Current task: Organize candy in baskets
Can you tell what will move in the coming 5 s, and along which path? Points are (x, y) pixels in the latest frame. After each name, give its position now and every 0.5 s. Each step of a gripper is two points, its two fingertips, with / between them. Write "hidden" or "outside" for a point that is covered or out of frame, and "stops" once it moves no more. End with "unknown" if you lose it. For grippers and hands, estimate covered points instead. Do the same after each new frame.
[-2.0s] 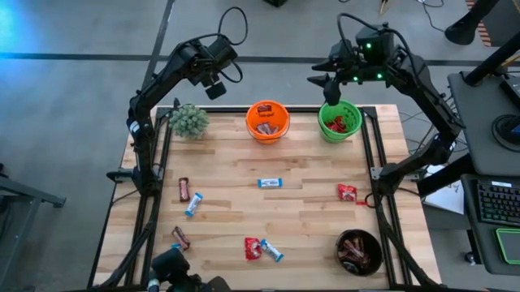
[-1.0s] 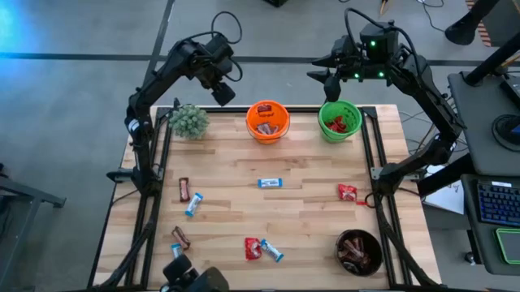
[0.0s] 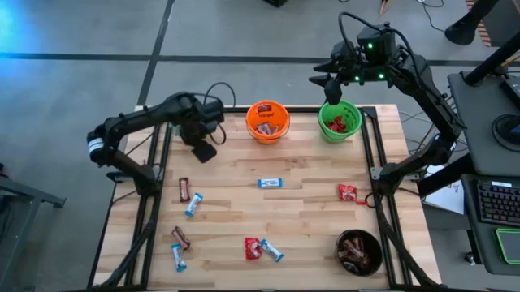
blue and white candy bar: (193, 204) (193, 204) (193, 204) (193, 204) (193, 204) (193, 204) (195, 206) (200, 206) (208, 200) (223, 181) (229, 161)
robot's left gripper: (195, 147)/(200, 154) (199, 166)/(204, 172) (203, 176)/(208, 183) (198, 189)/(204, 194) (192, 201)/(199, 206) (191, 202)/(197, 207) (194, 206)/(200, 209) (204, 209)/(204, 209) (212, 205)/(212, 205) (228, 183)/(228, 183) (239, 151)/(239, 151)
robot's right gripper: (310, 79)/(314, 71) (312, 82)/(316, 74) (314, 93)/(319, 87) (309, 110)/(313, 102) (306, 126)/(308, 118) (305, 137)/(307, 129) (305, 139)/(306, 131) (305, 139)/(306, 130) (305, 140)/(306, 131) (303, 147)/(305, 138) (285, 146)/(286, 137)

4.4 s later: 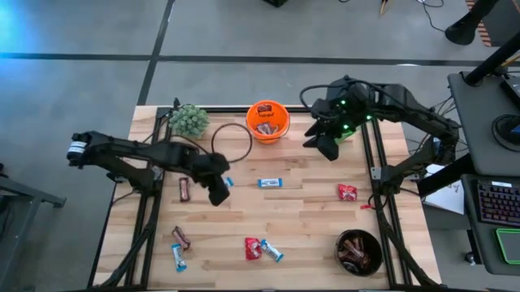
blue and white candy bar: (222, 185) (228, 165) (233, 145) (239, 126) (240, 126) (245, 124) (246, 123) (256, 118) (272, 110) (296, 94) (297, 87)
robot's left gripper: (226, 188)/(226, 188) (238, 159)/(238, 159) (243, 128)/(243, 128) (247, 123)/(247, 123) (248, 123)/(248, 123) (251, 122)/(251, 122) (252, 121)/(252, 121) (249, 115)/(251, 120) (243, 112)/(246, 121) (221, 101)/(225, 109) (213, 90)/(217, 96)
robot's right gripper: (304, 145)/(306, 136) (290, 147)/(291, 138) (272, 146)/(272, 137) (254, 144)/(253, 134) (244, 132)/(245, 122) (242, 130)/(243, 121) (243, 126)/(243, 124) (247, 127)/(247, 125) (267, 115)/(267, 114) (295, 101)/(296, 99) (297, 91)/(298, 90)

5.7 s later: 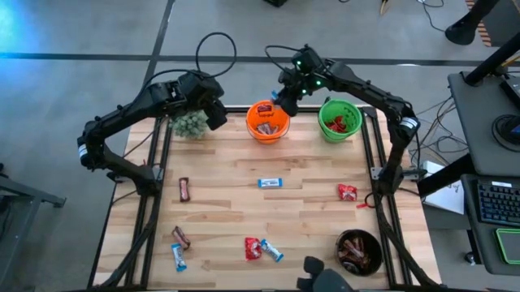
blue and white candy bar: (275, 100) (266, 122) (262, 127) stops
robot's left gripper: (215, 94)/(219, 100) (213, 90)/(217, 97) (213, 90)/(217, 97) (216, 90)/(219, 97) (214, 95)/(216, 103) (204, 105)/(206, 113) (205, 114)/(207, 121) (205, 114)/(207, 121) stops
robot's right gripper: (274, 102)/(276, 98) (275, 103)/(277, 98) (300, 118)/(304, 112) (315, 140)/(321, 133) (329, 158)/(334, 150) (332, 171)/(338, 164) (300, 198)/(304, 190) (284, 220)/(288, 212) (277, 225)/(281, 217) (270, 237)/(275, 229) (272, 250)/(275, 241)

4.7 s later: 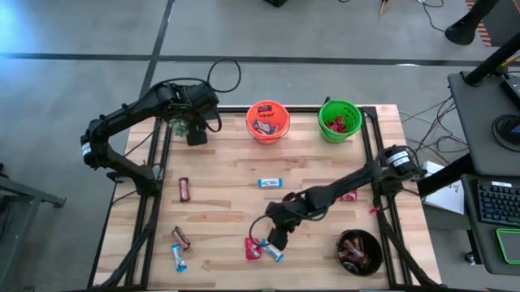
robot's right gripper: (270, 241)/(274, 233) (274, 254)/(276, 244) (276, 249)/(278, 239) (272, 254)/(274, 243) (273, 261)/(274, 250) (273, 259)/(276, 249) (277, 253)/(281, 243) (274, 253)/(279, 243) (270, 251)/(276, 241) (269, 248)/(276, 239) (266, 251)/(273, 242)

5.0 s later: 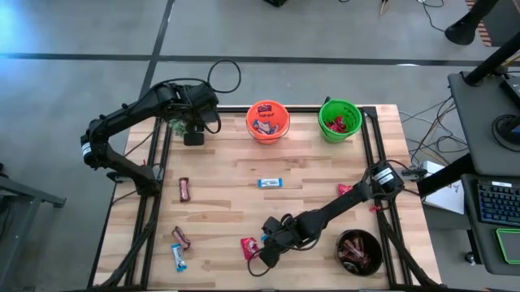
blue and white candy bar: (271, 247) (268, 248) (269, 250) (270, 253) (273, 246) (274, 215) (274, 178) (277, 137) (275, 123) (272, 116) (268, 109)
robot's left gripper: (202, 116)/(202, 123) (202, 116)/(202, 123) (202, 116)/(202, 123) (202, 116)/(202, 123) (201, 115)/(202, 123) (201, 115)/(202, 123) (201, 115)/(202, 122) (204, 113)/(205, 121) (220, 101)/(223, 108) (231, 98)/(235, 104) (232, 98)/(236, 104)
robot's right gripper: (266, 251)/(273, 242) (264, 254)/(272, 245) (270, 253)/(276, 247) (273, 251)/(274, 251) (273, 246)/(273, 246) (274, 212)/(274, 212) (274, 173)/(274, 173) (280, 135)/(280, 135) (276, 113)/(276, 113) (275, 112)/(275, 112) (271, 105)/(271, 105)

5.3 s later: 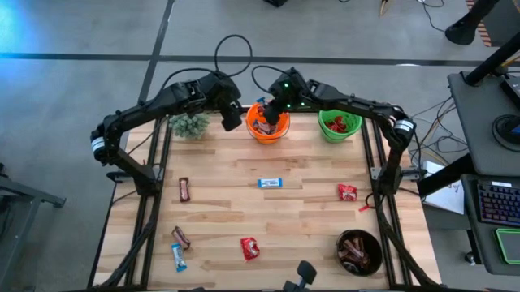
blue and white candy bar: (265, 106) (266, 126) stops
robot's left gripper: (233, 98)/(236, 104) (228, 97)/(231, 104) (206, 93)/(210, 100) (196, 96)/(203, 104) (200, 108)/(208, 115) (203, 127)/(210, 134) (200, 158)/(206, 166) (193, 184)/(199, 191) (183, 207)/(191, 212) (176, 232)/(186, 234) (181, 239)/(192, 240)
robot's right gripper: (266, 105)/(266, 105) (264, 107)/(268, 102) (265, 109)/(271, 103) (268, 118)/(274, 111) (271, 121)/(276, 114) (284, 118)/(289, 110) (302, 116)/(308, 108) (310, 116)/(316, 110) (315, 124)/(322, 118) (318, 130)/(322, 122) (321, 134)/(325, 125)

